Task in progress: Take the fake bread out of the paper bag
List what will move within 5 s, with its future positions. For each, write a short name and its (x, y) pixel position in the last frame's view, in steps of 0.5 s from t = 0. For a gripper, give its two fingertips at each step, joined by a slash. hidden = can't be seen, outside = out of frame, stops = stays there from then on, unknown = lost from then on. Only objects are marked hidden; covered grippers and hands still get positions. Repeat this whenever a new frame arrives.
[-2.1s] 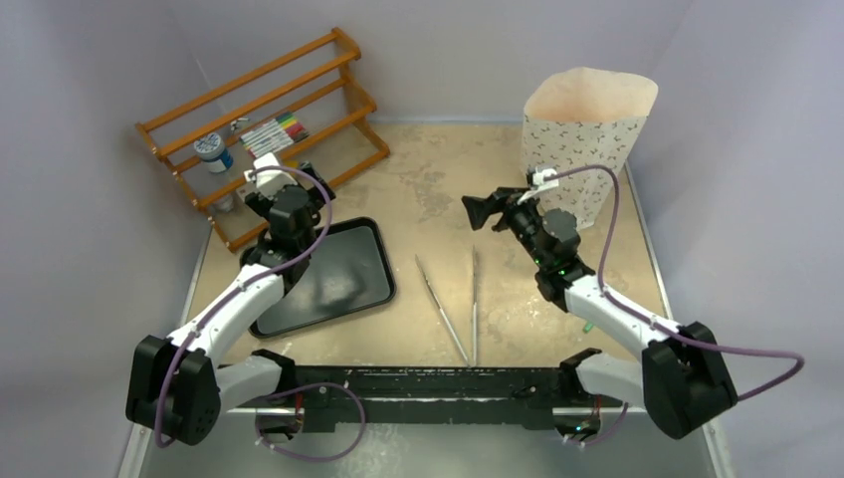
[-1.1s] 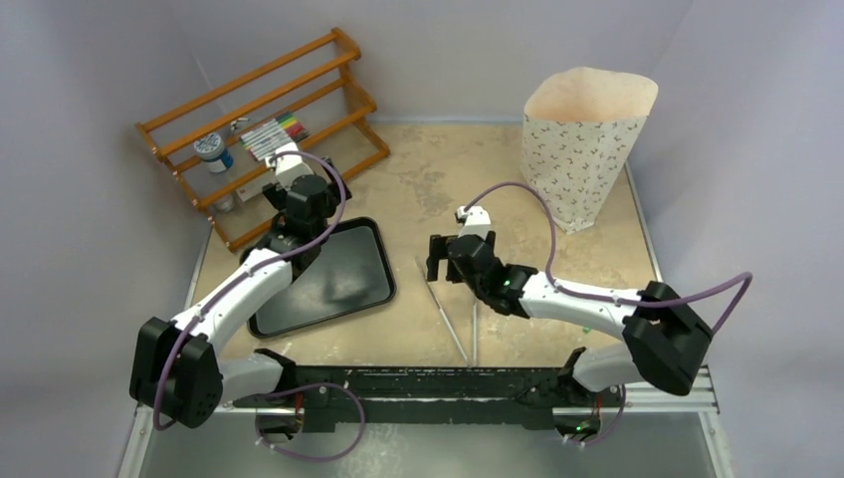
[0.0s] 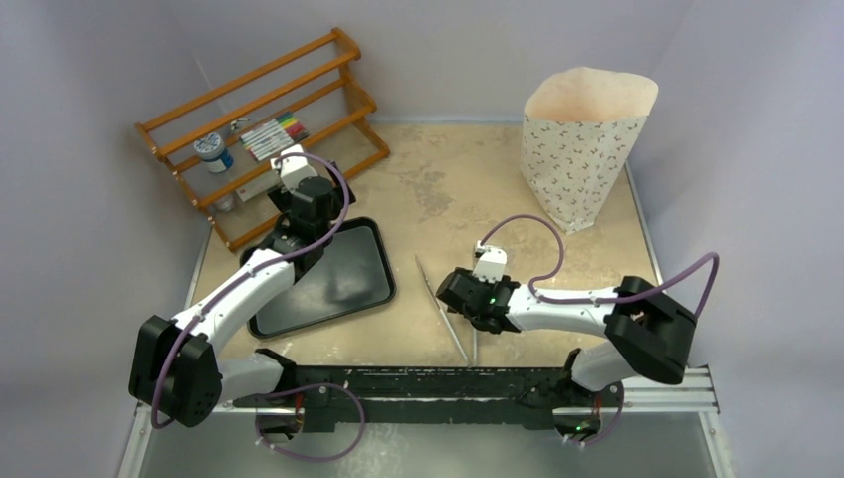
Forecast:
metal tongs: (456, 306) (463, 286) (464, 243) (467, 234) (457, 263) (463, 287) (426, 262) (359, 265) (349, 276) (344, 281) (343, 281)
robot's left gripper: (303, 198)/(340, 181) (302, 197)/(339, 180) (304, 198)/(341, 181) (325, 178)/(363, 165) (405, 124)/(442, 120) (384, 138)/(424, 133) (312, 134)/(355, 115) (291, 138)/(334, 115) (292, 143)/(336, 121) stops
robot's right gripper: (458, 298)/(486, 303) (483, 284)/(483, 284) (477, 225)/(477, 225) (481, 224)/(481, 224) (477, 261)/(477, 261) (483, 285)/(483, 285) (447, 253)/(447, 253) (376, 258)/(376, 258) (353, 263)/(371, 258) (376, 254)/(394, 250) (393, 270)/(407, 267)

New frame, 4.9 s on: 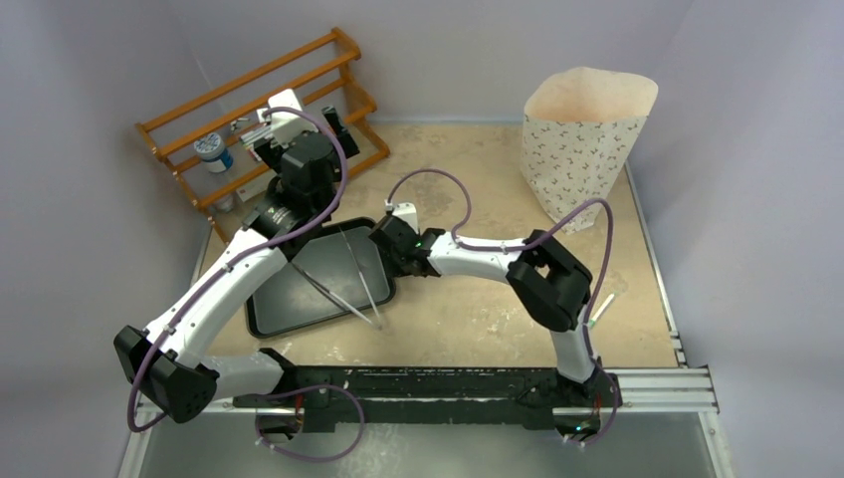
metal tongs: (344, 281) (342, 281) (342, 281) (342, 282) (367, 290) (411, 304) (434, 312) (451, 311) (458, 296) (466, 281) (484, 275)
black tray: (322, 277) (318, 277) (318, 277) (319, 278) (345, 280) (394, 285) (423, 291) (445, 290) (456, 277) (467, 265) (491, 260)
robot's left gripper: (293, 145)/(337, 125) (293, 146)/(337, 126) (293, 146)/(337, 126) (294, 149)/(338, 129) (296, 149)/(340, 130) (310, 150)/(353, 134) (316, 150)/(360, 136) (349, 144)/(392, 136) (405, 107)/(445, 103) (427, 115)/(467, 115) (442, 107)/(480, 108)
robot's right gripper: (394, 268)/(408, 265) (397, 267)/(411, 265) (385, 266)/(400, 263) (386, 273)/(392, 271) (415, 289)/(415, 289) (464, 316)/(464, 316) (480, 333)/(480, 333) (486, 361)/(486, 361) (487, 356)/(487, 356) (496, 327)/(496, 327) (503, 300)/(516, 327)

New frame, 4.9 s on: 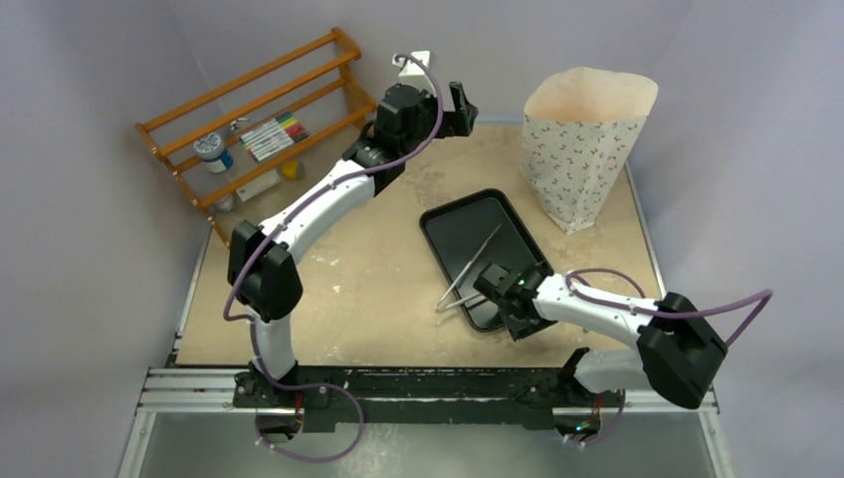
robot's left gripper: (439, 110)/(477, 110) (469, 77)/(505, 81) (480, 80)/(516, 86) (409, 90)/(444, 85) (427, 128)/(459, 127) (428, 137)/(460, 137) (443, 147)/(474, 148) (441, 152)/(474, 152) stops
robot's right gripper: (505, 307)/(516, 329) (494, 288)/(516, 317) (486, 239)/(509, 269) (480, 150)/(506, 182) (491, 87)/(520, 122) (497, 34)/(535, 58) (595, 32)/(631, 65) (498, 48)/(536, 67) (385, 49)/(451, 48) (473, 26)/(530, 32) (438, 60)/(478, 51)

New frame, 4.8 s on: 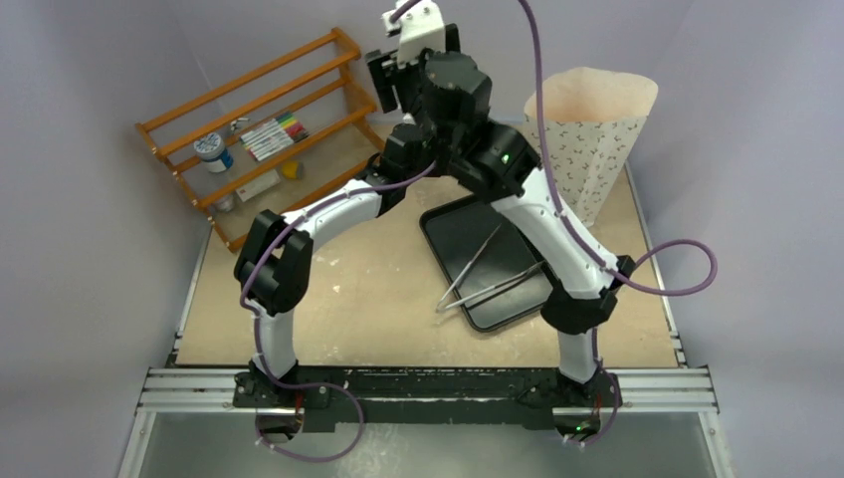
metal tongs: (484, 275) (484, 275) (484, 275) (484, 275) (484, 276) (487, 283) (490, 290) stops
black tray: (491, 260) (491, 260) (491, 260) (491, 260) (491, 261) (496, 268) (500, 276) stops
patterned paper bag: (584, 145) (584, 145) (583, 146) (582, 148) (577, 147) (550, 136) (524, 124) (497, 125) (442, 137) (391, 150) (361, 159)
orange bread loaf: hidden hidden hidden hidden hidden hidden hidden hidden hidden (414, 147) (393, 147)
robot's left gripper: (437, 157)/(470, 157) (437, 155)/(471, 156) (437, 155)/(471, 156) (426, 180)/(460, 183) (419, 196)/(450, 200) (434, 198)/(464, 204) (456, 202)/(485, 210) (421, 191)/(455, 194) (372, 182)/(410, 173) (332, 211)/(369, 192) (329, 235)/(363, 215)
robot's right gripper: (390, 64)/(433, 48) (513, 63)/(553, 63) (524, 95)/(559, 96) (533, 106)/(533, 106) (533, 98)/(533, 98) (535, 71)/(535, 71) (498, 53)/(498, 53) (475, 50)/(475, 50) (391, 77)/(391, 77) (342, 111)/(342, 111) (311, 182)/(311, 182)

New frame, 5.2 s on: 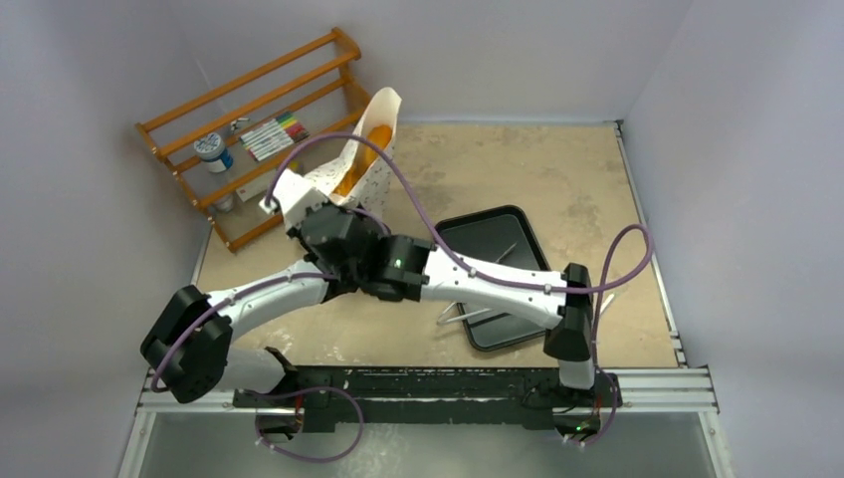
metal tongs: (491, 292) (491, 292) (491, 292) (491, 292) (491, 292) (491, 292) (491, 292) (489, 292) (487, 292) (495, 270) (518, 233)
black tray: (501, 277) (501, 277) (501, 277) (501, 277) (501, 277) (501, 277) (501, 277) (502, 278) (502, 278) (508, 258) (525, 222)
patterned paper bag: (351, 161) (332, 159) (338, 168) stops
orange bread loaf: (374, 148) (342, 139) (355, 148) (355, 148) hidden (355, 148) stops
braided orange bread: (348, 184) (332, 172) (336, 178) stops
robot's left gripper: (328, 241)/(361, 219) (331, 273)/(364, 255) (345, 275)/(379, 258) (349, 278)/(383, 262) (351, 280)/(385, 263) (349, 282)/(383, 266) (349, 287)/(383, 271) (353, 280)/(387, 264) stops
robot's right gripper: (310, 211)/(310, 211) (311, 296)/(311, 296) (321, 282)/(337, 269) (323, 241)/(351, 221) (336, 129)/(369, 119) (366, 155)/(392, 147) (441, 186)/(465, 188) (429, 229)/(449, 227) (434, 246)/(442, 245) (452, 229)/(452, 229) (478, 185)/(478, 185)

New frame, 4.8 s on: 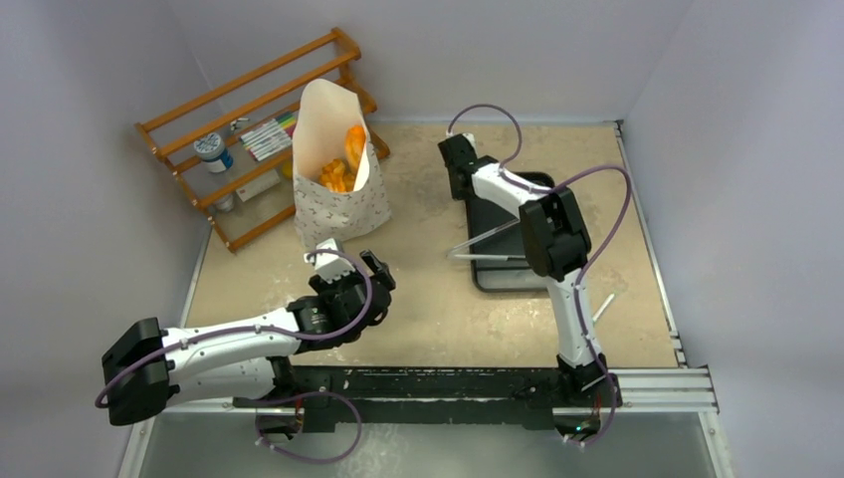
metal tongs: (505, 243) (543, 211) (554, 203) stops
black tray: (514, 231) (547, 203) (556, 195) stops
orange bread loaf: (355, 148) (355, 148) (355, 148) (355, 148) (355, 148) (355, 148) (355, 148) hidden hidden (367, 165) (370, 167)
braided orange bread: (336, 178) (336, 178) (336, 178) (336, 178) (336, 178) (336, 178) (336, 178) (336, 178) (340, 184) (343, 187) (349, 198)
robot's left gripper: (351, 280)/(385, 264) (361, 276)/(397, 265) (362, 274)/(399, 263) (351, 276)/(387, 262) (348, 285)/(384, 272) (349, 289)/(385, 276) (352, 289)/(387, 276) (351, 288)/(387, 275) (342, 279)/(377, 263) (303, 232)/(335, 207) (289, 172)/(339, 147)
robot's right gripper: (468, 195)/(469, 195) (495, 172)/(495, 172) (497, 168)/(507, 163) (453, 100)/(472, 95) (396, 87)/(417, 82) (373, 98)/(396, 91) (361, 123)/(383, 116) (350, 145)/(369, 138) (362, 163)/(362, 163) (372, 163)/(372, 163) (376, 173)/(376, 173)

